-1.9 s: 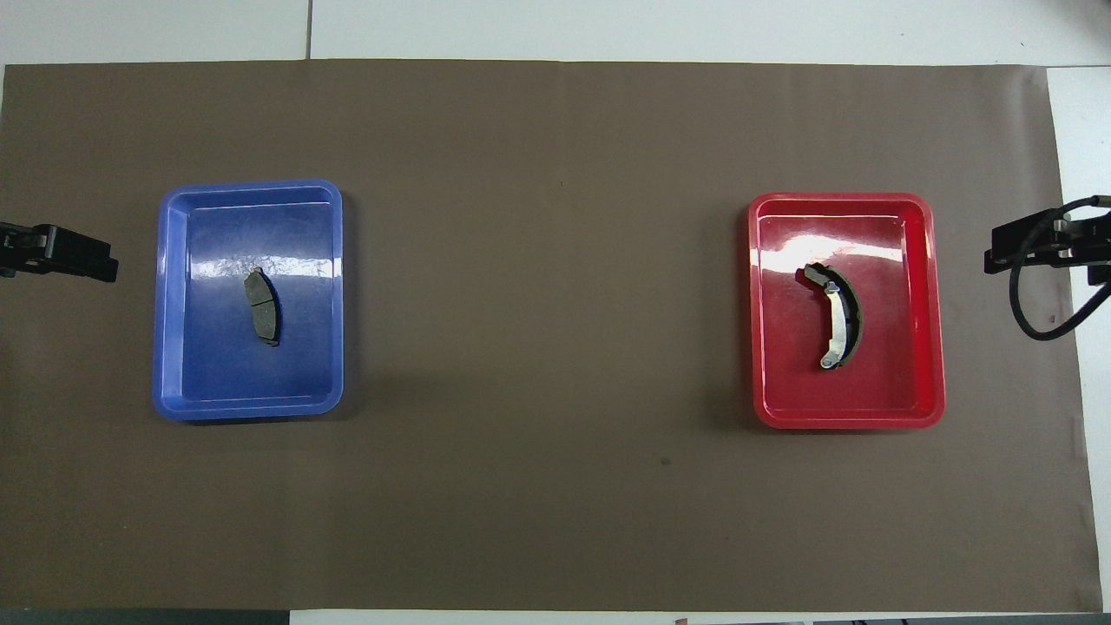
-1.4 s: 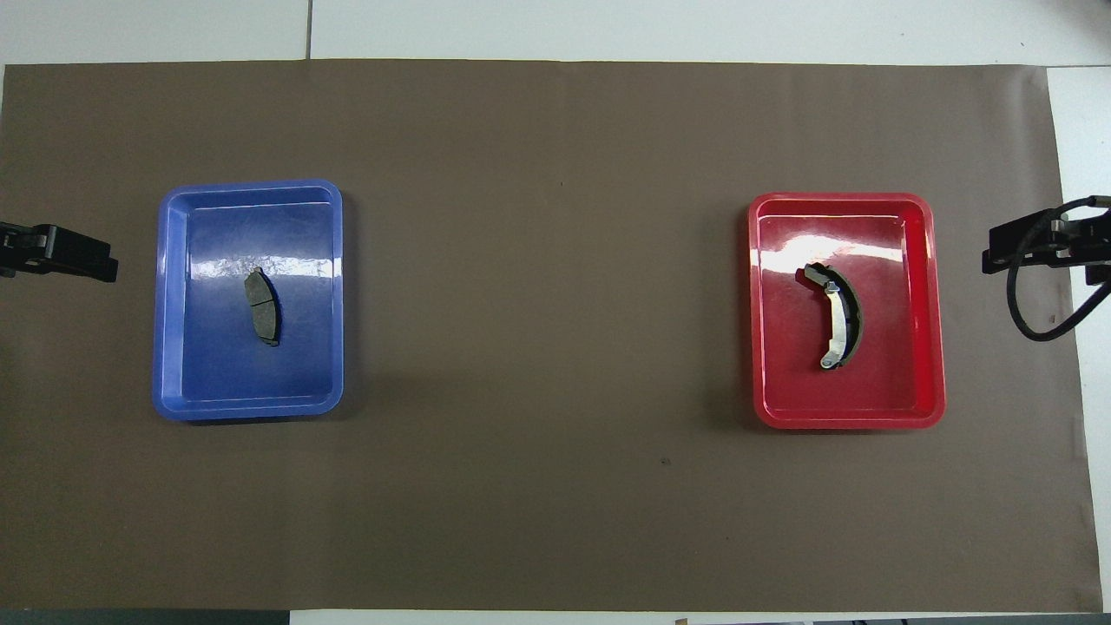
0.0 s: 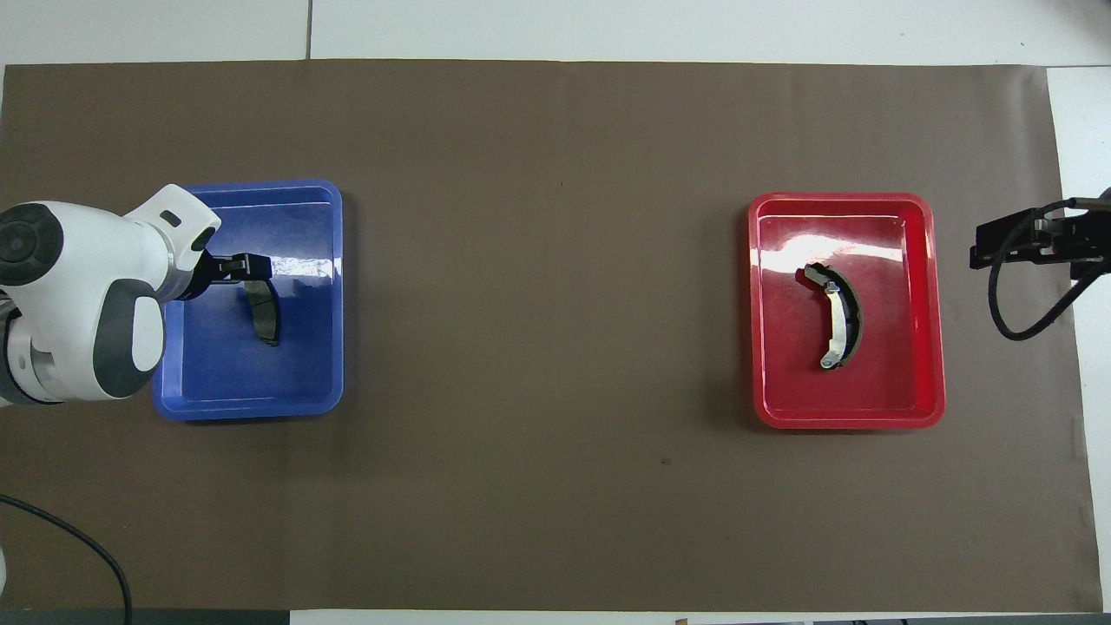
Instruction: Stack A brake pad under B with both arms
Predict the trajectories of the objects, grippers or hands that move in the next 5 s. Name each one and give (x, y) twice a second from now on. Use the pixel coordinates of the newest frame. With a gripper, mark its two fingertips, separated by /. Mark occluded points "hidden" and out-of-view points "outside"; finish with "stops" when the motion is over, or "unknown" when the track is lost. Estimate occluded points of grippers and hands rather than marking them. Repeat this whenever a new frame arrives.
small dark brake pad: (262, 306) (262, 306) (255, 303) (295, 283) (495, 289) hidden (545, 300) stops
curved silver and black brake shoe: (837, 316) (837, 316) (837, 316) (837, 316) (837, 316) (833, 308) (824, 290) (704, 276) (605, 274) (565, 288) (559, 293)
robot's left gripper: (262, 271)/(202, 279) (287, 293)/(231, 303) (268, 298)/(245, 302) (310, 273)/(284, 275) (507, 276)/(483, 276) (559, 289)/(533, 288) (528, 275)/(464, 277) (318, 268)/(241, 273) (152, 275)/(64, 280) (88, 271)/outside (93, 274)/outside
robot's right gripper: (1074, 267)/(979, 257) (973, 285)/(897, 282) (902, 295)/(839, 299) (875, 305)/(816, 309) (864, 308)/(819, 311) (849, 301)/(822, 303) (842, 285)/(815, 286) (738, 268)/(709, 265) (619, 270)/(591, 265) (589, 287)/(562, 284) (583, 288)/(556, 286)

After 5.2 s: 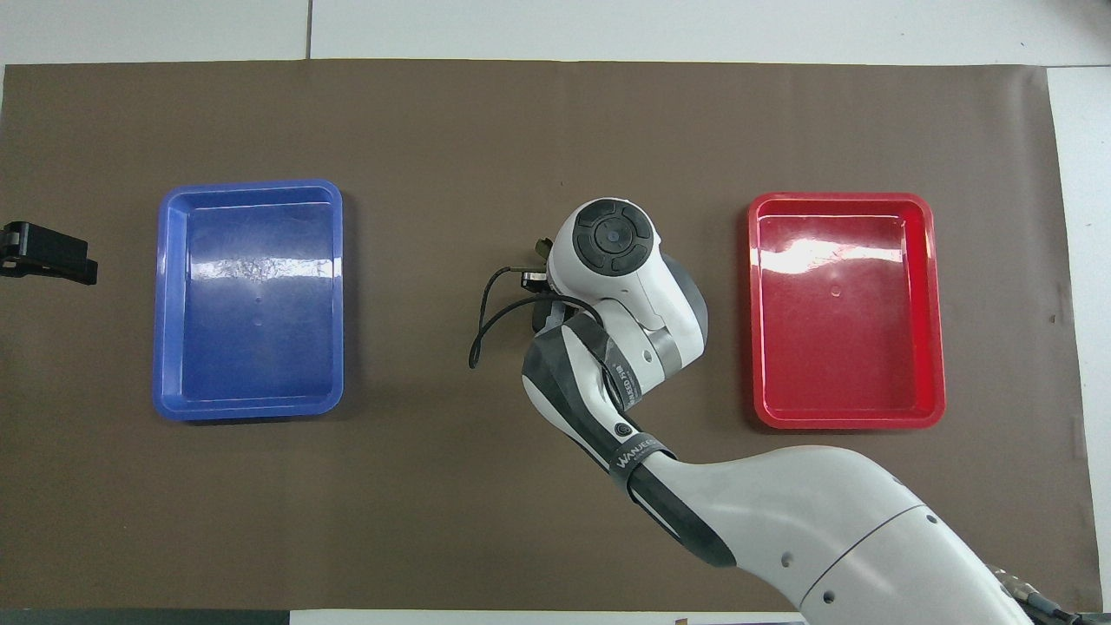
robot's right gripper: (583, 290)/(556, 288) (582, 293)/(556, 291) (576, 295)/(549, 293) (579, 296)/(548, 294) (597, 288)/(537, 283) (726, 219)/(658, 208) (894, 227)/(813, 217) (1024, 248)/(933, 234) (1089, 259)/(987, 243) (1080, 267)/(978, 252) (1080, 270)/(978, 255)

